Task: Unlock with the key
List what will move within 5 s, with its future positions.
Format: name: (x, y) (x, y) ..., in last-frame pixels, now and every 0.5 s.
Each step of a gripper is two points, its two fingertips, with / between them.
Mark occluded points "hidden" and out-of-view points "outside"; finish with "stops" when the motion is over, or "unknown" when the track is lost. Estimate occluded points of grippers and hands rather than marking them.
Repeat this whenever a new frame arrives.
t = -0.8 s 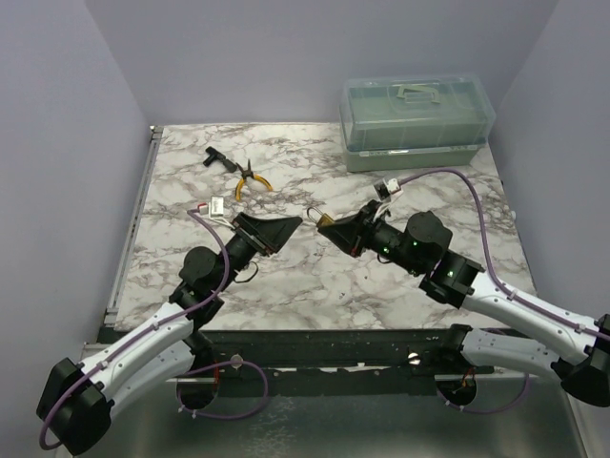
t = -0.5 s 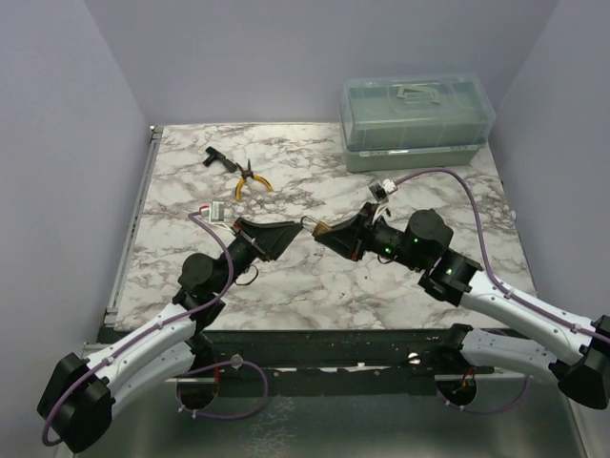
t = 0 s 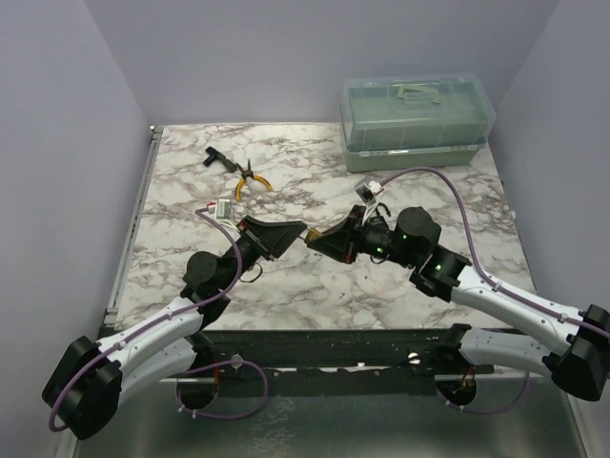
small brass padlock: (312, 236) (314, 233) (320, 232) (314, 238) (309, 244) hidden hidden hidden hidden (322, 257) (322, 257)
robot's left gripper: (302, 221)/(305, 223) (308, 220)/(308, 220) (314, 221)/(314, 220) (304, 238)/(305, 237) (296, 257)/(302, 248) (280, 249)/(289, 241) (250, 235)/(263, 229) (227, 232)/(242, 228) (224, 233)/(239, 229) (223, 231)/(238, 227) (220, 230)/(250, 223)
robot's right gripper: (309, 242)/(310, 240) (311, 239)/(312, 237) (320, 235)/(321, 234) (314, 247)/(315, 245) (320, 246)/(322, 244) (329, 258)/(330, 256) (329, 255)/(331, 253) (327, 255)/(334, 248) (319, 263)/(332, 250) (301, 252)/(316, 243) (319, 232)/(347, 224)

